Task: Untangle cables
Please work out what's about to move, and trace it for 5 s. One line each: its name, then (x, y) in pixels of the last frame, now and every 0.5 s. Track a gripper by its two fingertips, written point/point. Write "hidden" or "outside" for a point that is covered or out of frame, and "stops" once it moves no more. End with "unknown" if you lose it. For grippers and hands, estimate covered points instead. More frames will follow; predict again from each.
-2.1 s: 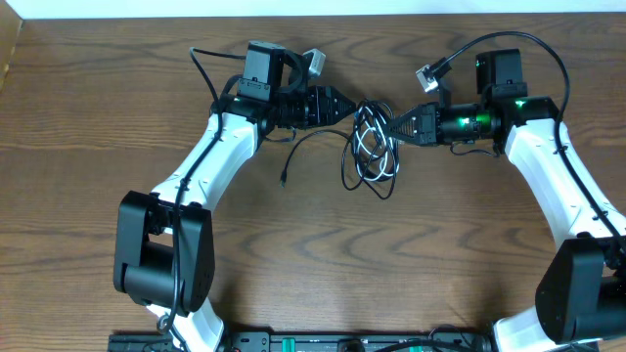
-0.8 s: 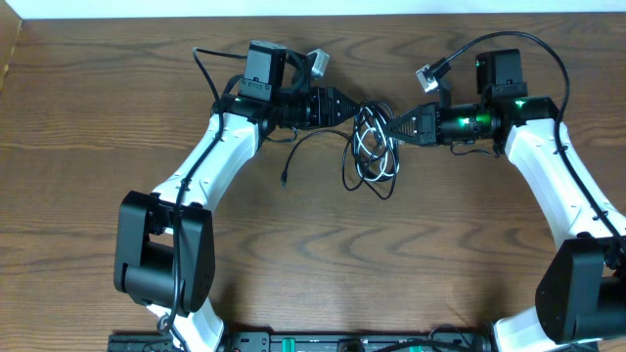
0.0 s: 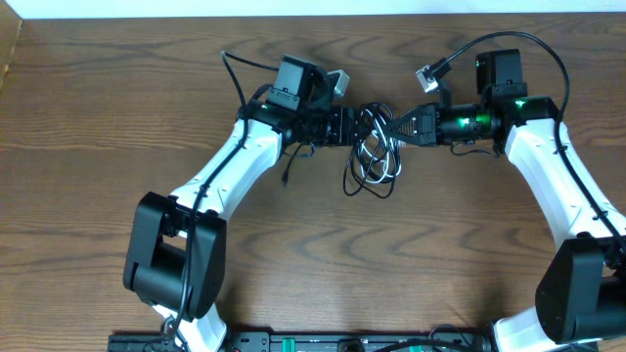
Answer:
black cable: (366, 149) (366, 149) (374, 153) (377, 155) (379, 156) (381, 156) (373, 149) (371, 145) (377, 146) (381, 148) (396, 157)
white cable: (379, 148) (377, 147) (389, 146) (389, 145) (390, 145) (392, 145) (384, 143) (381, 143) (387, 144) (389, 148) (405, 157)
robot's left gripper: (350, 131)/(370, 131) (332, 137)/(357, 138) (304, 128)/(334, 128) (302, 130)/(332, 131) (302, 130)/(332, 131) (302, 130)/(332, 131) (303, 127)/(333, 127) (320, 114)/(350, 117) (323, 102)/(362, 105) (345, 112)/(376, 117) (377, 111)/(399, 119)
robot's right gripper: (385, 130)/(385, 130) (385, 130)/(385, 130) (402, 127)/(402, 127) (402, 127)/(441, 132) (406, 170)/(432, 172) (413, 180)/(421, 180) (405, 178)/(405, 178) (389, 110)/(389, 110) (392, 120)/(392, 120) (393, 124)/(393, 124) (395, 129)/(395, 129)

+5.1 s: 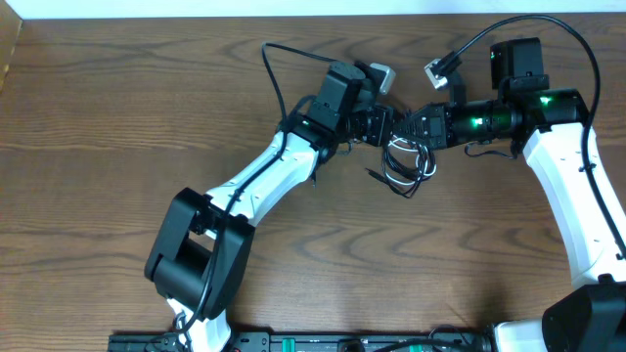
black cable: (399, 159) (409, 166) (391, 150) (373, 135) (355, 130) (338, 141) (341, 150) (344, 149) (401, 161) (401, 162) (388, 165)
white cable: (409, 159) (418, 167) (389, 151) (361, 134) (338, 126) (324, 132) (329, 135) (333, 127) (390, 144) (388, 151) (374, 154)
robot's left gripper: (386, 112)/(404, 119) (413, 121)/(428, 129) (412, 131)/(414, 131) (378, 114)/(379, 114) (319, 83)/(321, 83) (318, 90)/(320, 90) (319, 91)/(320, 90) (321, 90)/(322, 88) (281, 79)/(283, 78) (268, 97)/(270, 96) (292, 112)/(297, 110)
robot's right gripper: (396, 130)/(396, 130) (398, 132)/(398, 132) (413, 128)/(413, 128) (456, 122)/(456, 122) (517, 125)/(517, 125) (431, 112)/(468, 100) (367, 132)/(398, 110) (357, 120)/(383, 113) (427, 139)/(427, 139) (402, 144)/(402, 144) (395, 143)/(395, 143)

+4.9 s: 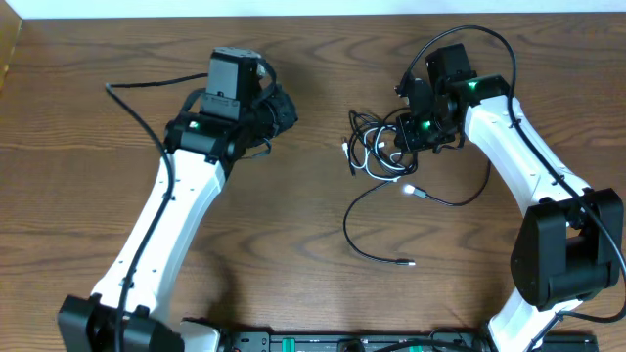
black cable: (389, 164) (381, 166) (383, 168) (388, 174) (393, 180) (372, 145) (364, 137) (406, 164) (430, 164) stops
white cable: (376, 154) (368, 156) (374, 157) (378, 165) (382, 171) (356, 124) (348, 113) (411, 144) (415, 145) stops
robot's left gripper: (290, 109)/(293, 107) (296, 120)/(314, 111) (346, 132)/(367, 126) (361, 149)/(378, 145) (376, 163)/(378, 162) (337, 119)/(339, 118) (305, 90)/(306, 90) (222, 60)/(224, 59) (280, 81)/(281, 81) (333, 119)/(357, 114) (377, 143)/(401, 143)
robot's right gripper: (397, 143)/(397, 143) (382, 136)/(382, 136) (391, 131)/(391, 131) (393, 132)/(393, 132) (394, 133)/(394, 133) (441, 138)/(441, 138) (477, 143)/(477, 143) (519, 158)/(519, 158) (477, 139)/(504, 148) (459, 122)/(487, 129) (455, 122)/(483, 129)

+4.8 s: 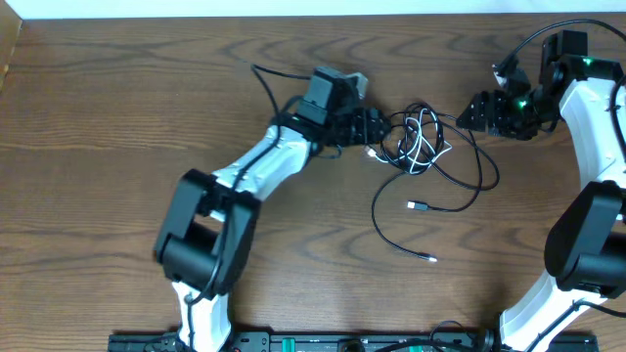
black cable: (430, 164) (429, 164) (387, 162) (370, 161) (360, 155) (343, 145) (326, 134) (320, 132) (327, 140) (327, 140) (333, 138)
white cable: (415, 145) (418, 146) (378, 140) (363, 138) (370, 135) (376, 131) (379, 127) (369, 134) (350, 150) stops
robot's left gripper: (366, 128)/(392, 127) (389, 145)/(390, 145) (360, 128)/(361, 128) (349, 124)/(350, 124) (343, 125)/(344, 124) (268, 84)/(269, 84) (240, 75)/(242, 74) (280, 91)/(282, 90) (315, 87)/(316, 87) stops
robot's right gripper: (457, 122)/(486, 129) (432, 118)/(456, 120) (398, 102)/(420, 103) (362, 106)/(387, 107) (378, 135)/(378, 135) (466, 138)/(466, 138) (503, 146)/(503, 146) (450, 124)/(476, 128) (413, 95)/(435, 90) (360, 118)/(376, 109) (346, 137)/(354, 132)

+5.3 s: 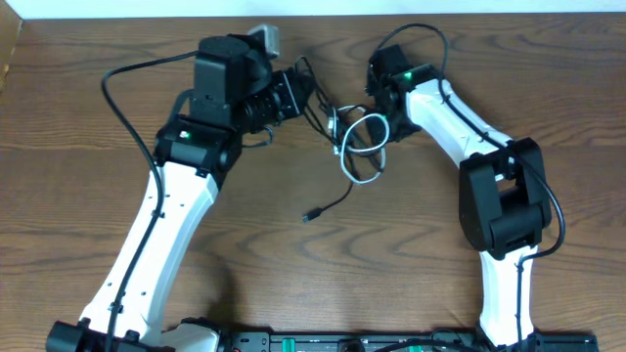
black cable: (342, 135) (346, 123) (333, 137) (323, 145) (331, 144) (332, 137) (325, 114) (307, 108) (303, 129) (312, 157) (320, 160)
white cable: (360, 144) (359, 117) (319, 126) (303, 131) (328, 125) (346, 127) (381, 120) (414, 122) (411, 135) (374, 149) (372, 153)
robot's left gripper: (310, 80)/(311, 80) (232, 80)/(233, 79) (241, 85)/(243, 85) (289, 75)/(290, 74) (310, 75)/(312, 75) (310, 75)/(312, 75) (254, 62)/(255, 62) (188, 67)/(189, 66) (179, 110)/(180, 109) (231, 123)/(237, 122) (259, 119)/(282, 119)
robot's right gripper: (384, 136)/(384, 136) (465, 144)/(465, 144) (444, 138)/(460, 140) (422, 87)/(444, 84) (341, 99)/(362, 89) (360, 131)/(384, 128) (458, 127)/(478, 128) (521, 143)/(539, 148) (540, 153)/(560, 163) (494, 128)/(513, 136) (463, 90)/(493, 92)

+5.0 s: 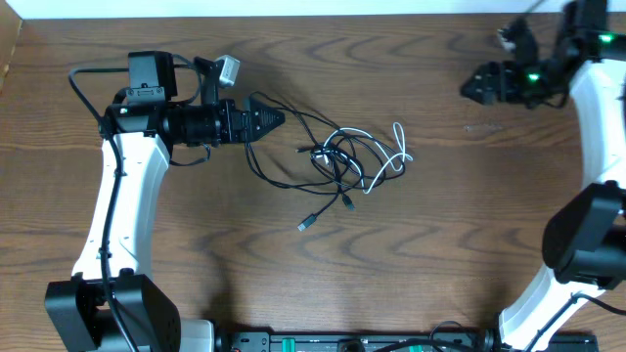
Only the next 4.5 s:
black cable: (321, 160) (315, 165) (303, 172) (292, 179) (290, 181) (290, 181) (290, 181) (311, 176) (316, 176) (322, 176)
white cable: (372, 154) (360, 153) (349, 153) (339, 153) (336, 153) (338, 154) (338, 154) (381, 154) (387, 154) (393, 154)
robot's left gripper: (259, 119)/(283, 118) (223, 125)/(260, 109) (265, 131)/(296, 133) (187, 150)/(230, 145) (212, 143)/(247, 135) (226, 138)/(256, 125) (226, 139)/(257, 124) (251, 132)/(282, 121) (315, 144)/(348, 136) (319, 157)/(340, 150)
robot's right gripper: (457, 89)/(487, 89) (353, 90)/(378, 76) (342, 116)/(361, 103) (341, 113)/(361, 101) (322, 112)/(342, 97) (320, 140)/(333, 125) (339, 142)/(348, 133) (413, 141)/(413, 141) (421, 139)/(421, 139) (418, 139)/(418, 139)

